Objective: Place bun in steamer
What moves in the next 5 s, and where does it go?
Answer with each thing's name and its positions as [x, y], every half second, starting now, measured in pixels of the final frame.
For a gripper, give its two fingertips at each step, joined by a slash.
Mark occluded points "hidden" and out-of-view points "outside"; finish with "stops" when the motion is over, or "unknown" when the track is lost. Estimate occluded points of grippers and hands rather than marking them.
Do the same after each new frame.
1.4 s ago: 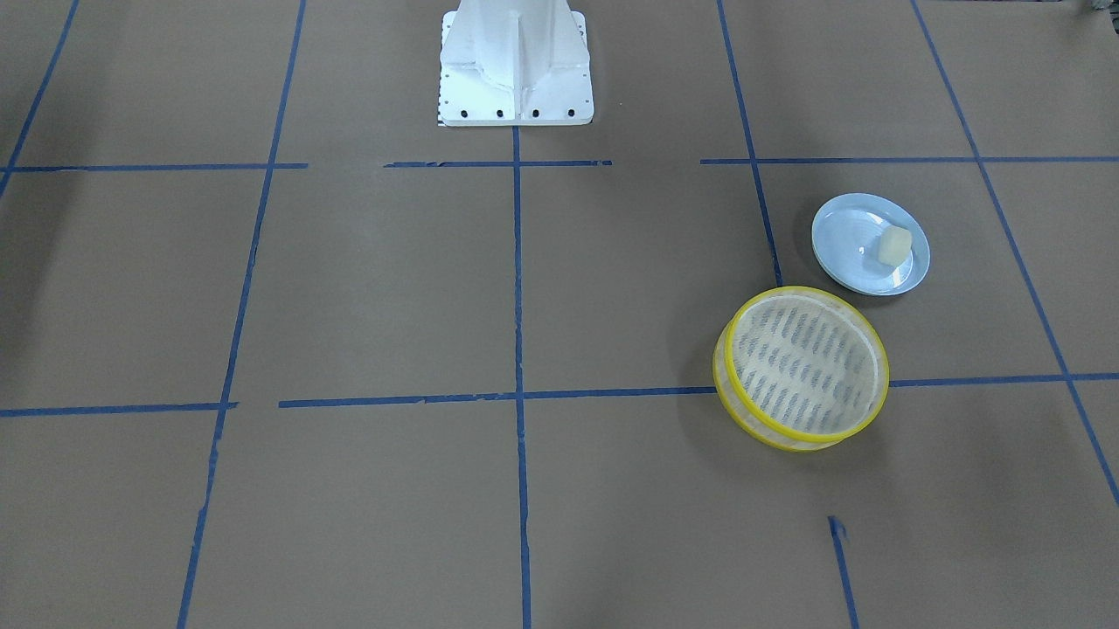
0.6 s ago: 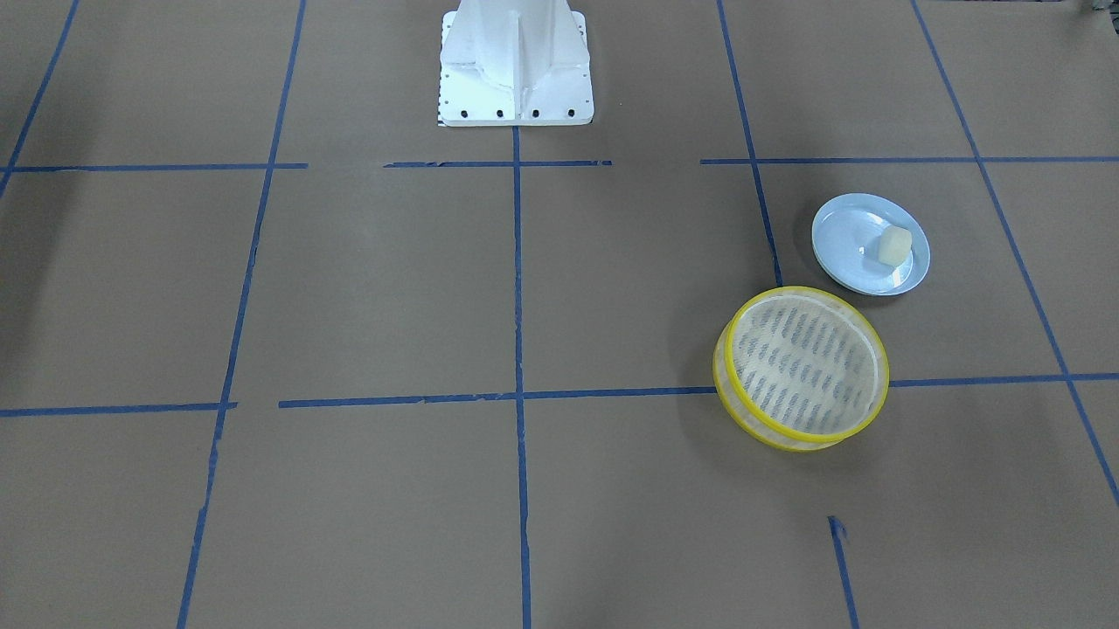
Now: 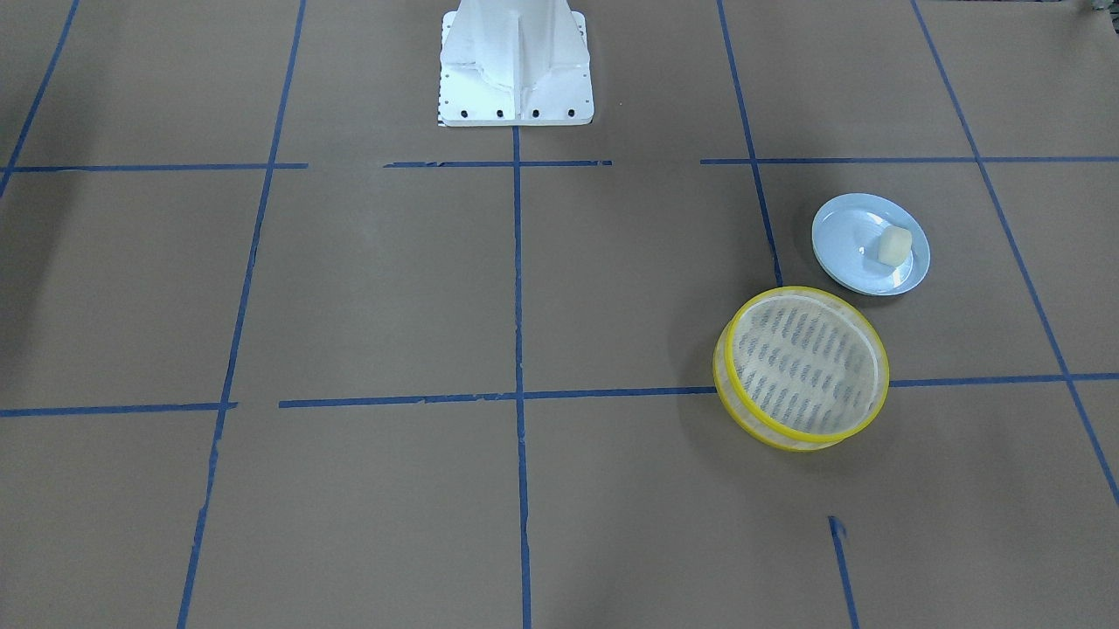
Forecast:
white bun: [893, 246] [893, 246] [893, 246] [893, 246] [893, 246] [893, 246] [893, 246] [891, 245] [881, 240] [869, 246] [846, 289]
robot's left gripper: outside [1070, 278]/[1006, 269] [972, 278]/[912, 269] [946, 245]/[891, 234] [933, 250]/[877, 240] [923, 258]/[872, 248] [913, 256]/[869, 247] [902, 252]/[867, 245] [883, 246]/[863, 241] [869, 249]/[848, 243] [836, 306]/[814, 303]

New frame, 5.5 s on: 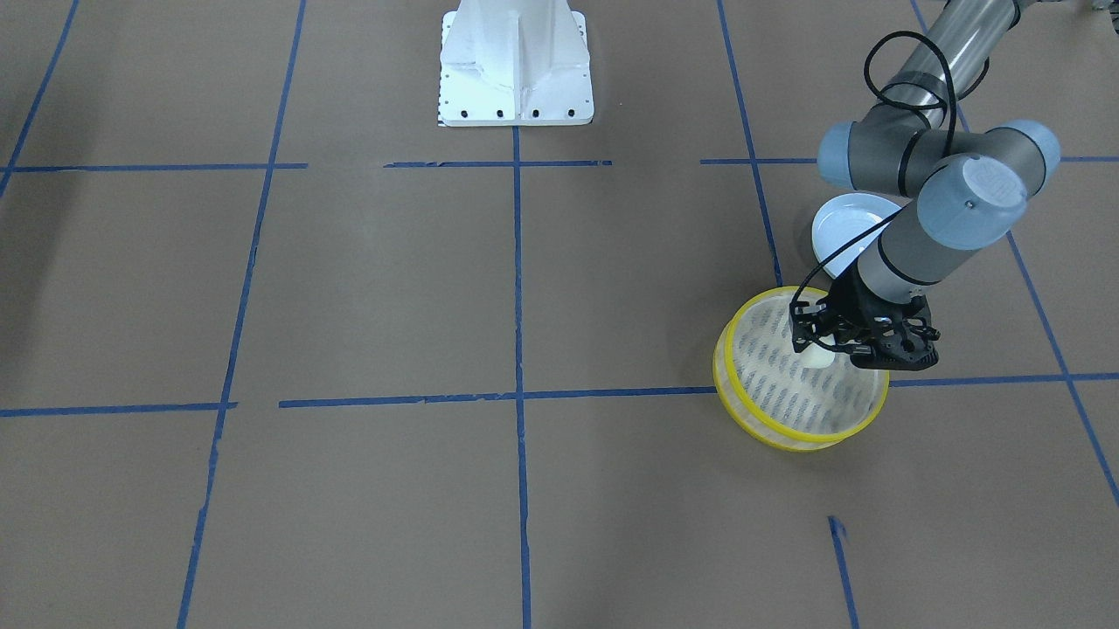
robot's left gripper: [824, 346]/[802, 346] [823, 353]/[800, 352] [813, 350]/[790, 350] [811, 349]/[784, 349] [838, 352]/[782, 351] [934, 351]/[866, 348] outside/[1070, 293] outside outside outside outside

